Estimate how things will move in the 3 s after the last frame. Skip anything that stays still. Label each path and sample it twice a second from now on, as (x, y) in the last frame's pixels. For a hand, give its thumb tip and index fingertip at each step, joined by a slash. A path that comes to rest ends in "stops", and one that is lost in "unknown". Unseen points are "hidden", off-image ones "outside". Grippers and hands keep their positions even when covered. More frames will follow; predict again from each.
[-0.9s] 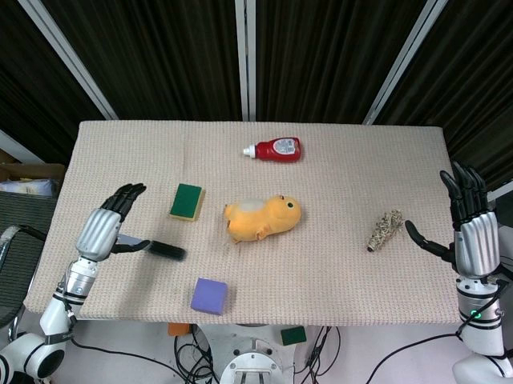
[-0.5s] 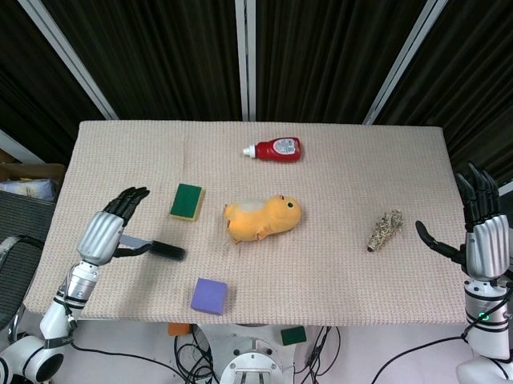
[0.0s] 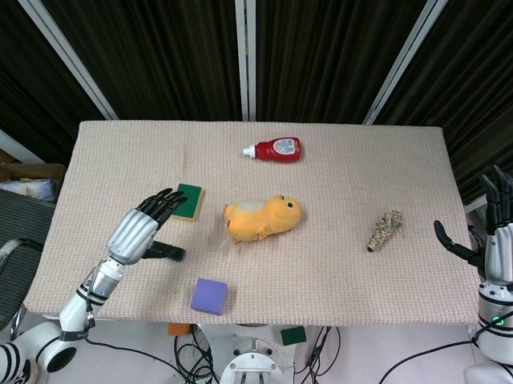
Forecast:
left robot hand: (176, 251)/(188, 198) (225, 245)/(252, 199) (241, 235)/(266, 212) (234, 237)/(257, 220) (228, 234)/(251, 217) (229, 240)/(251, 225) (208, 213)/(228, 186)
right robot hand: (436, 222)/(483, 175) (442, 222)/(487, 175) (440, 221)/(484, 175) (436, 222)/(478, 176) (437, 222)/(477, 177) (437, 222)/(477, 177) (440, 228)/(477, 183)

